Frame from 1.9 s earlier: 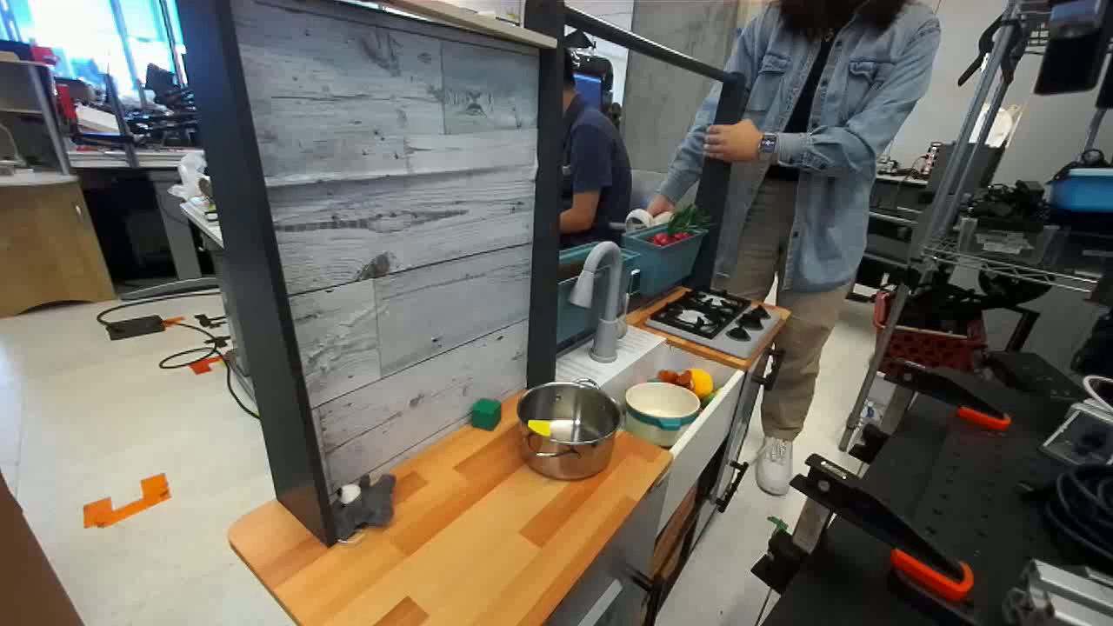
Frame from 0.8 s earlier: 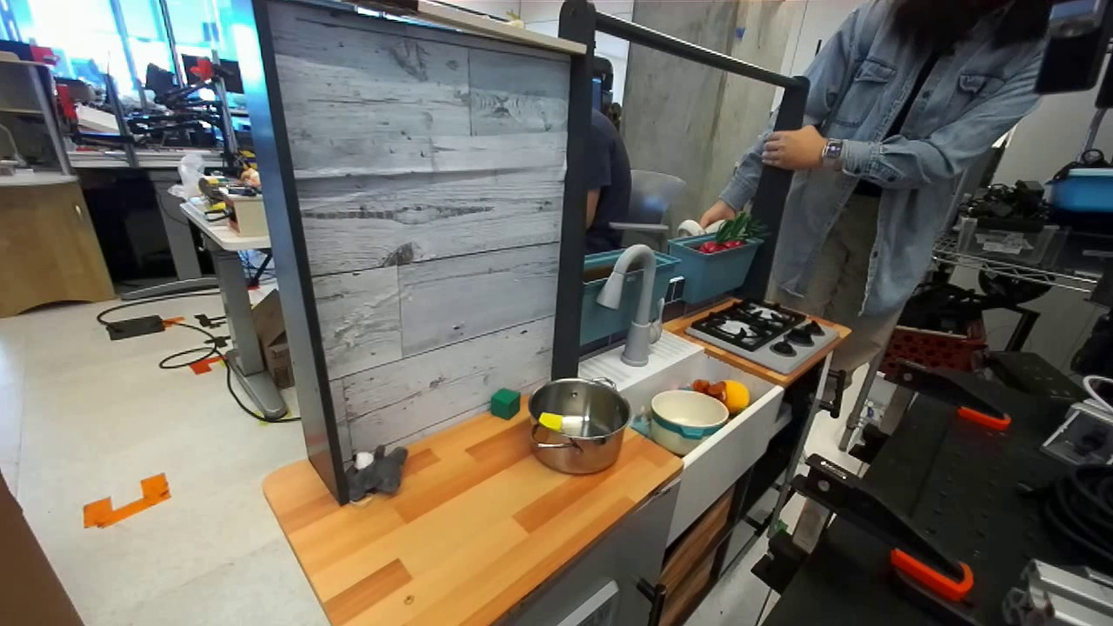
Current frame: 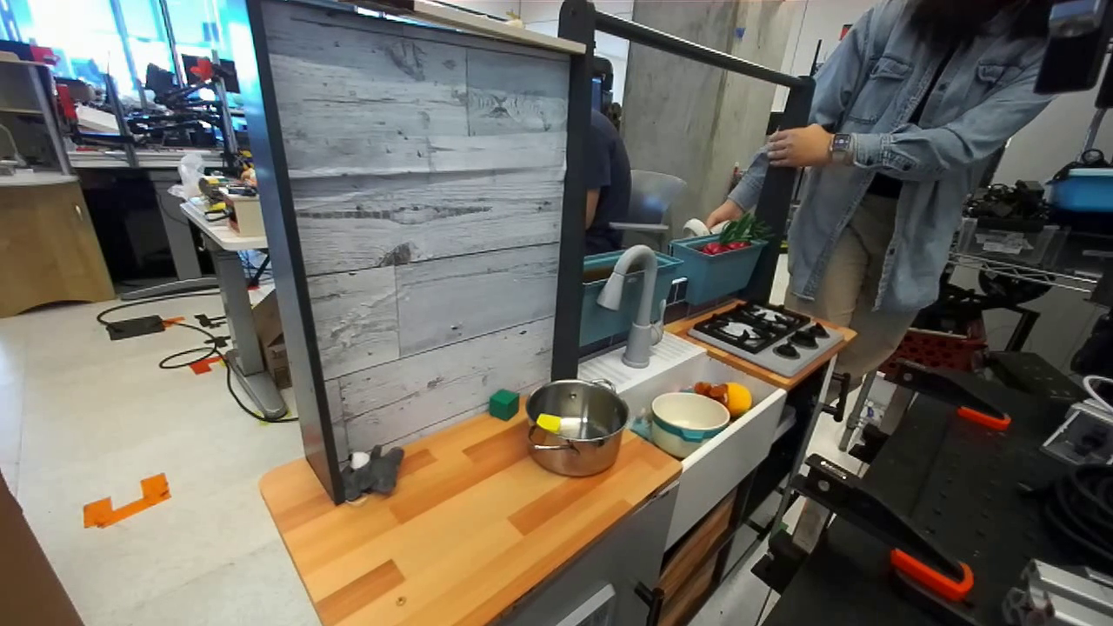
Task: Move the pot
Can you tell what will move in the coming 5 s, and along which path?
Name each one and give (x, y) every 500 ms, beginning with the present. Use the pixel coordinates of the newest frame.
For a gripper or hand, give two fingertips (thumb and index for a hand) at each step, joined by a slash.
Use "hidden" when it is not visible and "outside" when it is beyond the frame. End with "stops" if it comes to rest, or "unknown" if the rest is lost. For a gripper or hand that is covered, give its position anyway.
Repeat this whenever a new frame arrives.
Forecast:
hand on the left: (710, 224)/(704, 233) (714, 228)/(707, 235) (706, 235)/(699, 242) (684, 237)/(681, 246) (682, 240)/(678, 249) (685, 240)/(682, 249) (684, 238)/(680, 247) (790, 238)/(782, 249) (854, 226)/(837, 246) (935, 303)/(909, 331) (989, 336)/(964, 363)
hand on the right: (802, 127)/(769, 136) (809, 129)/(775, 137) (807, 130)/(772, 139) (783, 82)/(763, 100) (788, 68)/(776, 76) (792, 79)/(781, 88) (850, 270)/(856, 296) (833, 325)/(837, 351) (951, 350)/(950, 370) outside outside

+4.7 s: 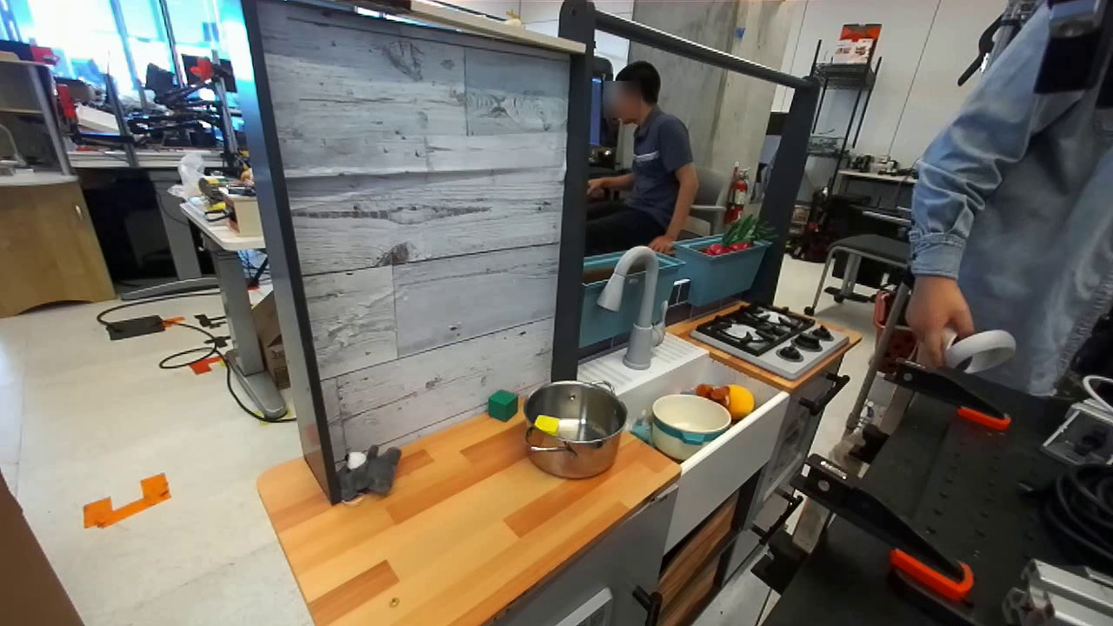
hand on the left: (963, 334)/(934, 363) (1001, 336)/(980, 362) (1039, 339)/(1025, 361) (1064, 341)/(1056, 360) outside outside outside outside outside outside outside

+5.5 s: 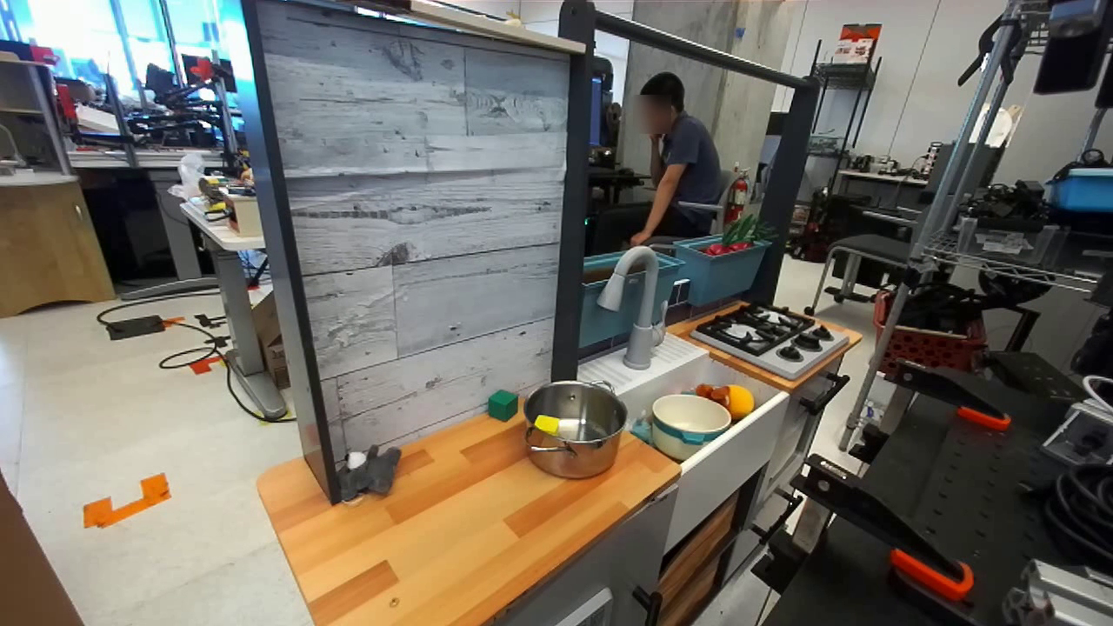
gripper: outside/(1066, 92) outside/(1066, 92) outside/(1066, 92) (1098, 112)/(1041, 101) (983, 140)/(920, 134) (867, 172)/(809, 182) (761, 238)/(707, 257) (714, 275)/(663, 299) (695, 317)/(646, 345) (648, 388)/(594, 409) (649, 418)/(603, 438)

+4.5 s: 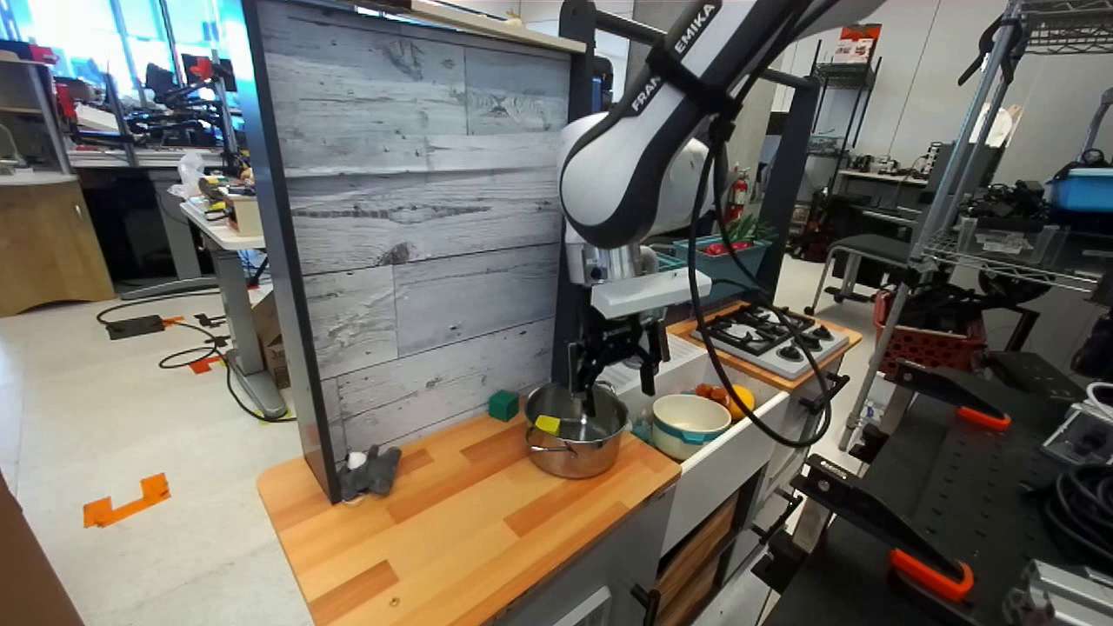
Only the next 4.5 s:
steel pot: (574, 429) (578, 429) (581, 436) (574, 449) (550, 465) (509, 473) (476, 476) (488, 487) stops
yellow cube: (546, 428) (549, 428) (554, 442) (549, 462) (523, 481) (481, 491) (461, 486) (506, 477) stops
gripper: (647, 392)/(593, 412) (649, 420)/(605, 439) (639, 426)/(626, 433) (618, 424)/(614, 426) (605, 436)/(601, 439) (562, 449)/(559, 452) (527, 436)/(523, 439) (548, 413)/(508, 438) (566, 393)/(503, 430) (566, 393)/(503, 430)

